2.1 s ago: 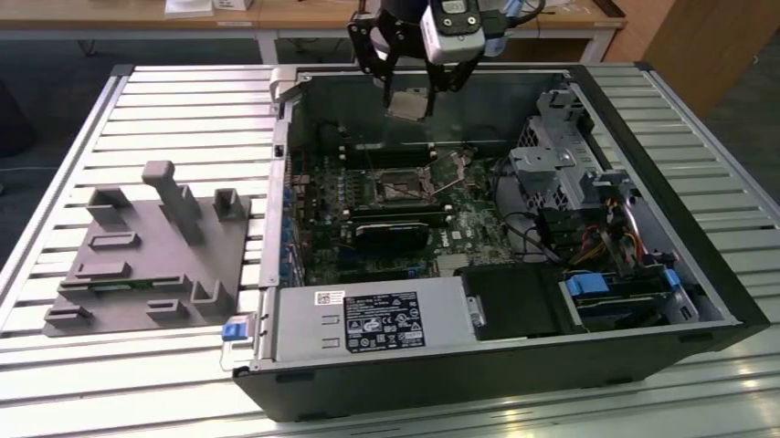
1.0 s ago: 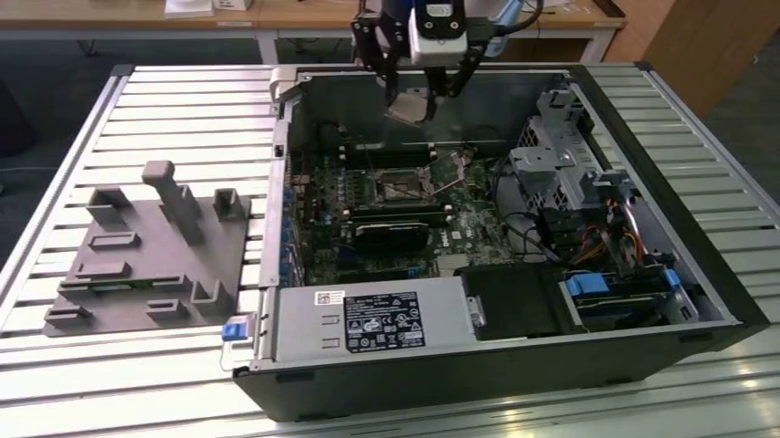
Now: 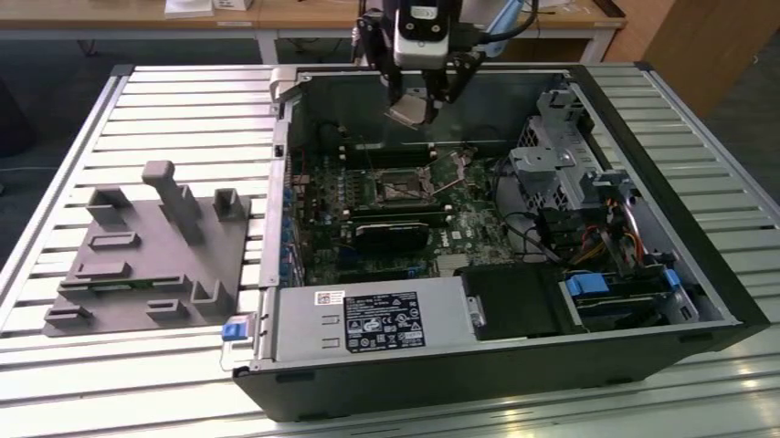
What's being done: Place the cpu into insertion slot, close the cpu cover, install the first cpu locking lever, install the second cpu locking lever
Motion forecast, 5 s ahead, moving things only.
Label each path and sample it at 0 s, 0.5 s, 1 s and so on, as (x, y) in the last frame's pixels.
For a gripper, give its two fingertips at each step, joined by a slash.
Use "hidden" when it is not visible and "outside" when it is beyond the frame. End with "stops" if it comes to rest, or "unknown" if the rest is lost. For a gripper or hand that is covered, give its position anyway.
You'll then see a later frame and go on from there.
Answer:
silver cpu chip: (411, 112) (411, 113) (411, 115) (411, 116) (411, 118) (411, 119) (411, 120) (411, 121) (411, 123) stops
gripper: (427, 128)/(397, 113) (427, 130)/(398, 113) (427, 132)/(400, 114) (427, 134)/(402, 115) (426, 137)/(404, 116) (426, 138)/(406, 117) (425, 139)/(407, 118) (425, 141)/(406, 120) (425, 143)/(406, 121) stops

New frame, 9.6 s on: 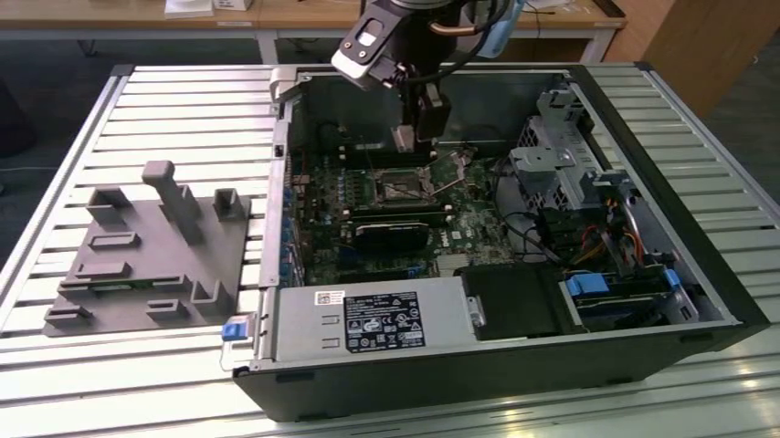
silver cpu chip: (409, 137) (409, 139) (409, 140) (408, 141) (408, 143) (407, 145) (407, 147) (406, 149) stops
gripper: (420, 159)/(411, 135) (420, 160)/(410, 136) (419, 161)/(410, 137) (419, 162)/(410, 138) (419, 163)/(410, 140) (417, 166)/(410, 143) (416, 167)/(409, 144) (415, 169)/(408, 146) (414, 170)/(407, 148) stops

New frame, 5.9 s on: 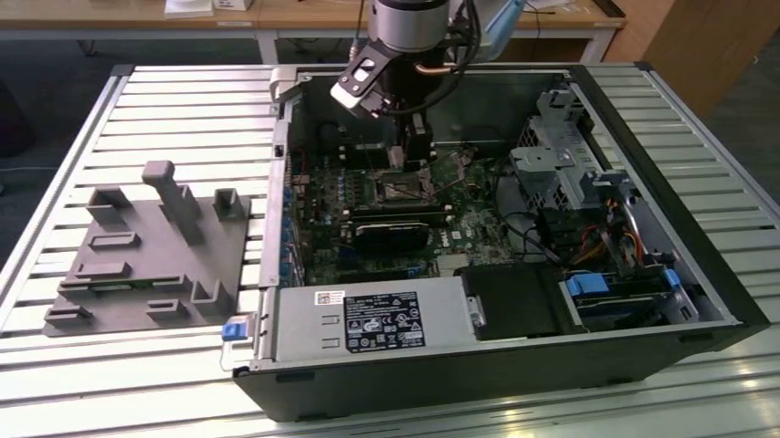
silver cpu chip: (403, 158) (403, 161) (403, 163) (402, 166) (402, 168) (402, 169) (402, 171) (402, 173) stops
gripper: (410, 177)/(404, 155) (409, 180)/(404, 159) (409, 183)/(403, 162) (408, 185)/(403, 164) (408, 186)/(402, 166) (407, 188)/(402, 167) (407, 190)/(402, 169) (407, 191)/(401, 170) stops

